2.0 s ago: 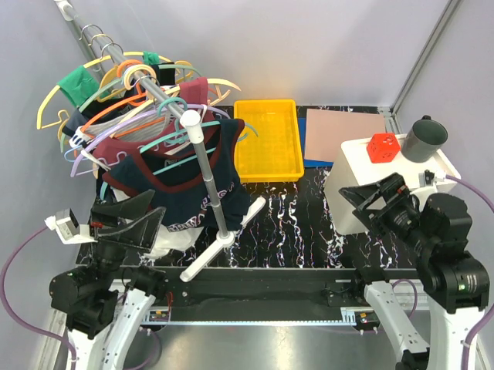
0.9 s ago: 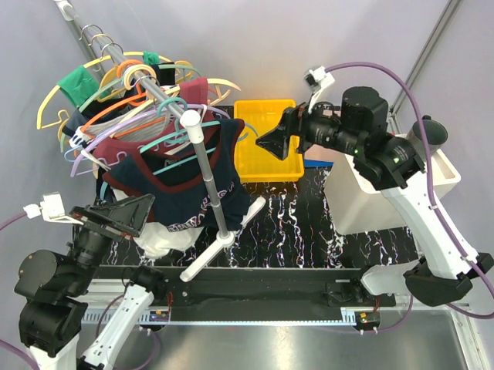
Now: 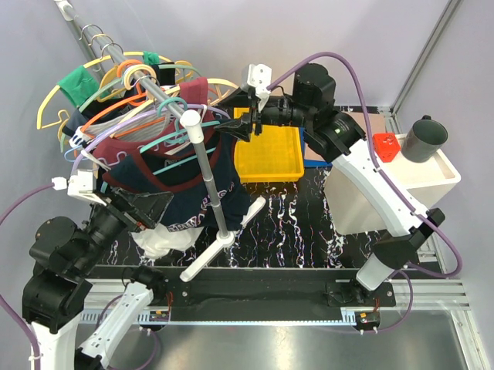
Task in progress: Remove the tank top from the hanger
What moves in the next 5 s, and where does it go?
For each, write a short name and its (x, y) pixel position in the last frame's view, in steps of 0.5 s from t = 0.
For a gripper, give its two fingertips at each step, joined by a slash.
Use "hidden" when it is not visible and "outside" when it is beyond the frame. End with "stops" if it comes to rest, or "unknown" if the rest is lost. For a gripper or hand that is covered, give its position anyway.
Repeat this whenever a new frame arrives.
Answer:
navy tank top with maroon trim: (184, 177) (184, 177) (181, 174) (181, 171) (192, 164) (218, 169) (256, 182) (287, 201) (295, 209) (300, 214) (302, 216)
teal plastic hanger: (178, 147) (178, 147) (173, 137) (172, 132) (184, 121) (222, 132) (277, 157) (325, 185) (338, 198) (345, 204) (347, 206)
robot's left gripper: (151, 193)/(171, 192) (150, 191)/(171, 191) (155, 191)/(176, 193) (179, 183)/(193, 195) (204, 173)/(211, 189) (235, 186)/(240, 207) (264, 183)/(272, 206) (295, 169)/(314, 187) (295, 146)/(312, 155) (300, 149)/(318, 158) (306, 153)/(316, 158)
robot's right gripper: (215, 127)/(218, 105) (201, 135)/(202, 119) (196, 127)/(196, 124) (197, 124)/(197, 121) (208, 113)/(208, 110) (244, 125)/(245, 122) (297, 159)/(298, 156) (342, 184)/(344, 183) (354, 196)/(357, 195) (361, 203)/(363, 202) (365, 205)/(367, 204)

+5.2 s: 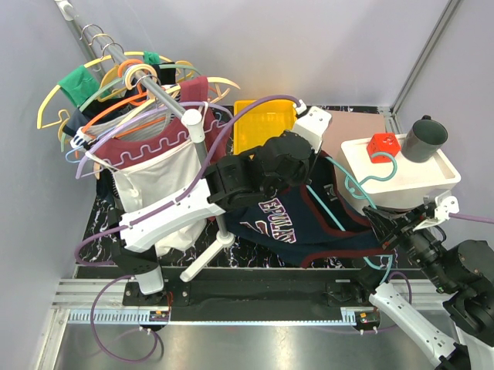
navy tank top with maroon trim: (303, 217) (303, 217) (309, 219) (309, 218) (311, 220) (312, 220) (303, 218) (293, 224) (293, 227) stops
teal plastic hanger: (347, 207) (349, 204) (356, 211) (355, 211) (361, 212) (368, 194) (351, 169) (323, 163) (319, 173) (319, 172) (317, 147)
robot's left gripper: (309, 154)/(313, 156) (309, 141)/(309, 141) (318, 148)/(318, 148) (313, 144)/(316, 145) (297, 132)/(297, 132) (295, 138)/(295, 138) (289, 135)/(306, 143) (291, 132)/(318, 144) (309, 143)/(334, 145) (318, 142)/(334, 141) (341, 125)/(343, 125)
robot's right gripper: (366, 205)/(368, 204) (367, 212)/(369, 211) (375, 222)/(377, 220) (369, 220)/(372, 219) (384, 226)/(386, 225) (407, 217)/(409, 216) (364, 172)/(367, 172) (334, 166)/(336, 165) (335, 176)/(337, 174) (339, 182)/(341, 181) (329, 174)/(335, 171)

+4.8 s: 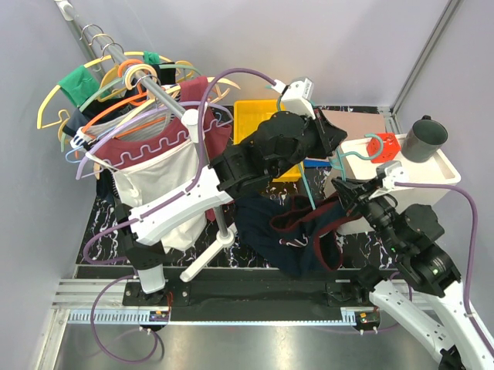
teal plastic hanger: (321, 160) (307, 118) (319, 117) (329, 133) (333, 134) (337, 139) (313, 162) (257, 165) (227, 140) (213, 131) (198, 137)
robot's left gripper: (340, 131)/(341, 131) (330, 95)/(332, 95) (334, 81)/(334, 81) (348, 100)/(348, 100) (347, 103)/(352, 103) (329, 111)/(339, 125) (264, 113)/(256, 152) (109, 108)/(107, 141) (140, 125)/(152, 142) (128, 134)/(142, 143) (126, 135)/(143, 141)
robot's right gripper: (334, 178)/(336, 177) (329, 178)/(351, 169) (340, 187)/(366, 174) (349, 186)/(366, 177) (347, 174)/(347, 174) (373, 180)/(373, 180) (353, 195)/(353, 195) (311, 181)/(311, 180) (280, 150)/(280, 150) (263, 135)/(263, 135) (242, 137)/(242, 137)

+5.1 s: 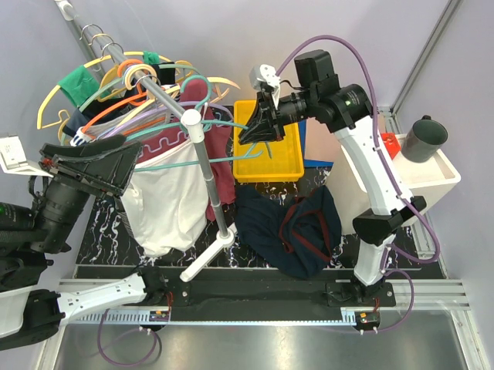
navy tank top with maroon trim: (289, 230) (289, 230) (289, 230) (289, 230) (289, 230) (289, 230) (288, 230) (287, 229) (283, 208) (276, 161) (273, 133)
teal plastic hanger: (194, 139) (186, 150) (185, 154) (187, 151) (185, 152) (195, 148) stops
robot's left gripper: (126, 135)/(143, 141) (137, 139)/(154, 145) (145, 142)/(161, 151) (148, 142)/(165, 150) (161, 144)/(180, 151) (165, 156)/(183, 161) (167, 157)/(183, 161) (172, 159)/(188, 163) stops
robot's right gripper: (239, 139)/(239, 139) (230, 148)/(230, 148) (236, 162)/(235, 154) (259, 181)/(271, 153) (276, 204)/(298, 198) (270, 220)/(295, 216) (269, 238)/(293, 232) (278, 234)/(284, 233) (283, 214)/(283, 214) (288, 149)/(288, 149) (279, 114)/(279, 114)

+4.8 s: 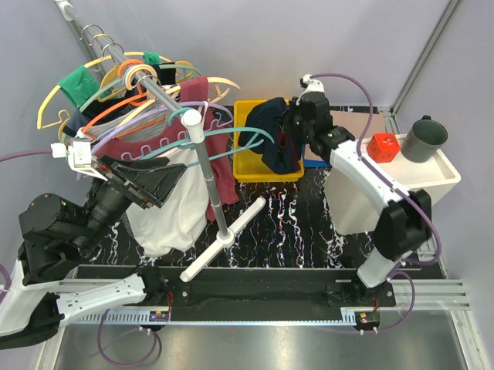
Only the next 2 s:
robot's left gripper: (170, 159)/(187, 164) (173, 163)/(188, 170) (181, 168)/(193, 177) (194, 179)/(206, 192) (212, 204)/(222, 219)
robot's right gripper: (283, 121)/(283, 121) (273, 108)/(273, 108) (277, 120)/(281, 122) (280, 134)/(303, 139) (273, 185)/(296, 189)

